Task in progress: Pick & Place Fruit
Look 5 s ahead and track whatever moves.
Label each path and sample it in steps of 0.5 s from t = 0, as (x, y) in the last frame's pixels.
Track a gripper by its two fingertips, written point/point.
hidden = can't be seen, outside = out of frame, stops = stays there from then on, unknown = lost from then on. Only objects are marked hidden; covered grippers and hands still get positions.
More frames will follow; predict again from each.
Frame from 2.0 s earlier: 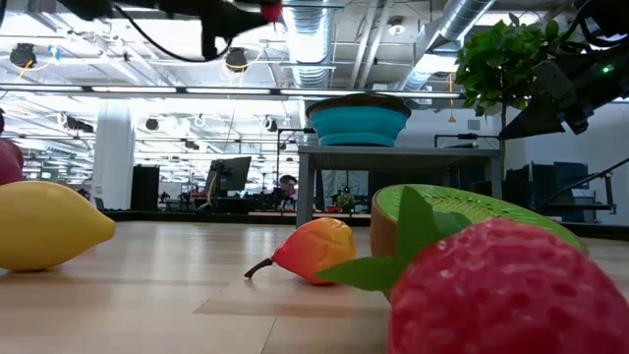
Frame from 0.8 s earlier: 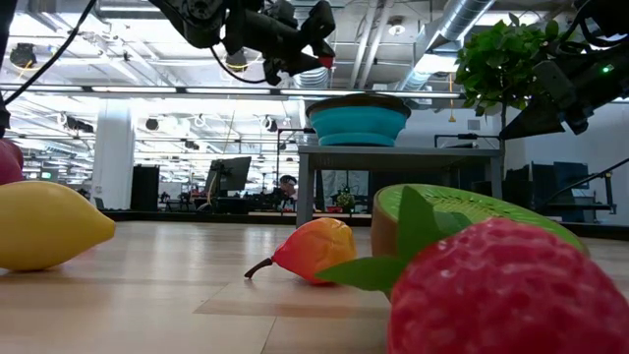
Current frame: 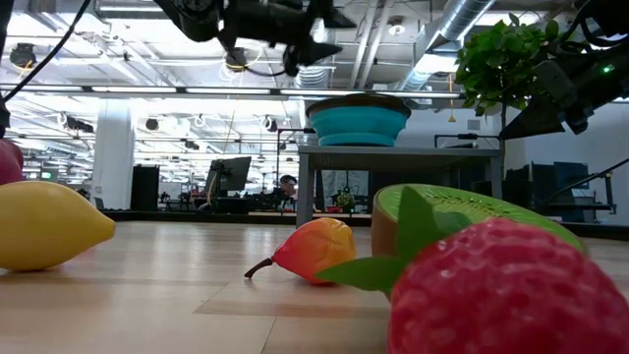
round red-orange fruit: hidden hidden hidden hidden hidden hidden hidden hidden hidden (104, 223) (121, 224)
robot's left gripper: (345, 48)/(358, 27) outside outside (296, 1)/outside outside (292, 45)/(292, 45) (165, 175)/(165, 175) (88, 192)/(88, 192) (45, 212)/(45, 212) (87, 224)/(87, 224) (164, 212)/(164, 212)

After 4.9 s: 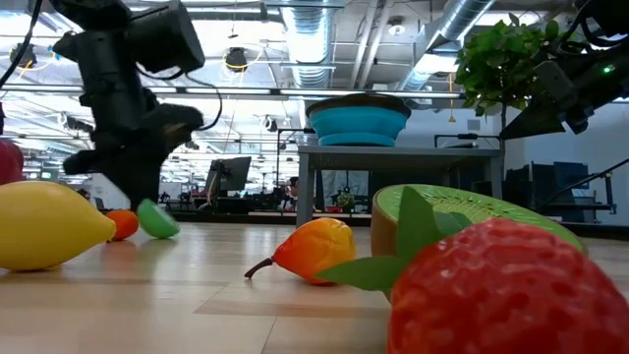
bright green fruit half: (157, 219) (187, 223) stops
robot's left gripper: (151, 217)/(151, 217) (217, 212)/(217, 212) (266, 128)/(266, 128) (250, 79)/(250, 79) (252, 83)/(252, 83) (259, 88)/(260, 88) (287, 46)/(287, 46) (283, 62)/(283, 62) (288, 85)/(297, 75) (291, 100)/(299, 77) (252, 137)/(256, 117)

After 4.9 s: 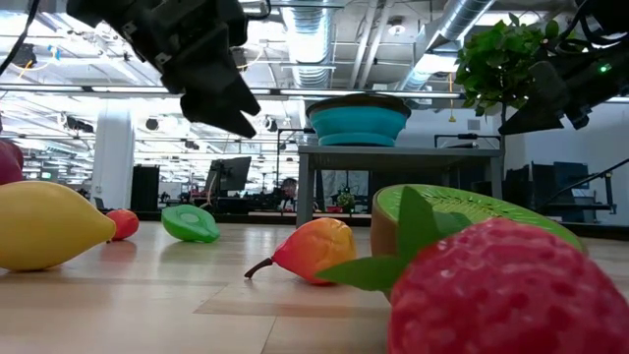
bright green fruit half: (190, 223) (190, 223) (190, 223) (191, 223) (197, 224) (201, 224) (197, 225) (192, 225) (197, 212) (249, 139) (310, 56)
robot's left gripper: (255, 135)/(259, 113) (204, 194)/(211, 182) (181, 225)/(187, 211) (191, 237)/(200, 224) (198, 245)/(207, 232) (197, 245)/(204, 236) (200, 242)/(206, 234) (199, 241)/(201, 234) (212, 229)/(214, 221) (271, 145)/(273, 130) (330, 59)/(332, 43)

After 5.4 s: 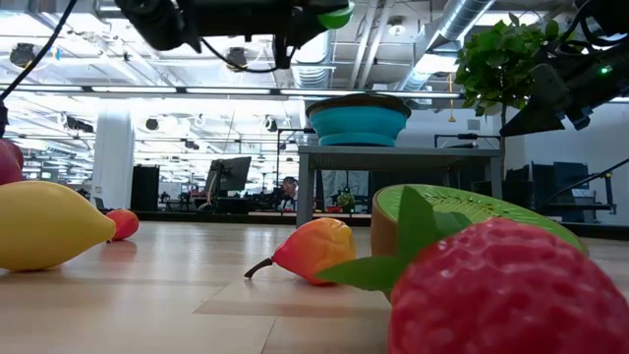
bright green fruit half: (334, 15) (336, 46) (338, 77) (338, 90) hidden hidden hidden hidden hidden hidden hidden
robot's left gripper: (344, 17)/(348, 6) (341, 37)/(347, 29) (351, 80)/(358, 77) (340, 89)/(351, 86) (354, 79)/(365, 75) outside outside outside (377, 5)/(377, 5) outside outside

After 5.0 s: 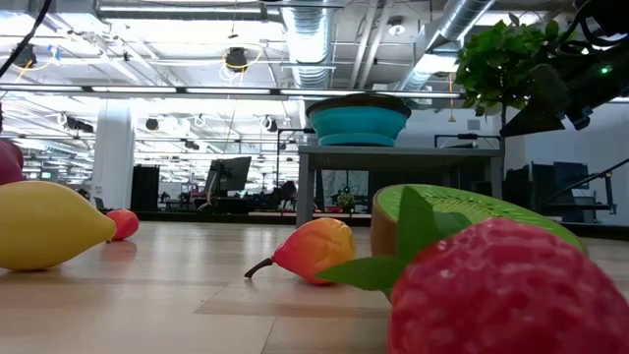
robot's left gripper: outside outside outside outside outside outside outside outside outside (208, 72)/(208, 72) (165, 94)/(165, 94)
robot's right gripper: (501, 135)/(501, 135) (501, 135)/(501, 135) (501, 135)/(501, 135) (501, 135)/(501, 135) (501, 135)/(501, 135) (500, 133)/(500, 133) (486, 108)/(486, 108) (492, 120)/(492, 120) (493, 122)/(493, 122) (493, 122)/(493, 122) (497, 128)/(497, 128)

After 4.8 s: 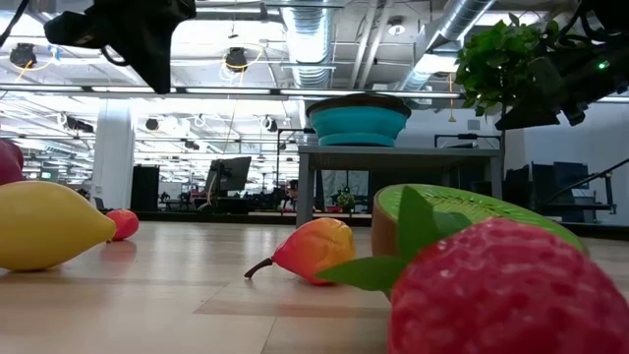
round red-orange fruit: (121, 224) (121, 224) (121, 224) (121, 224) (121, 224) (117, 224) (109, 224) (113, 224) (165, 152) (218, 118) (272, 84)
robot's left gripper: (166, 94)/(166, 93) (110, 137)/(122, 135) (69, 171)/(124, 168) (94, 213)/(150, 199) (100, 234)/(152, 219) (100, 239)/(145, 226) (107, 238)/(130, 232) (113, 236)/(134, 230) (167, 169)/(183, 157) (245, 73)/(253, 60) (282, 63)/(288, 52)

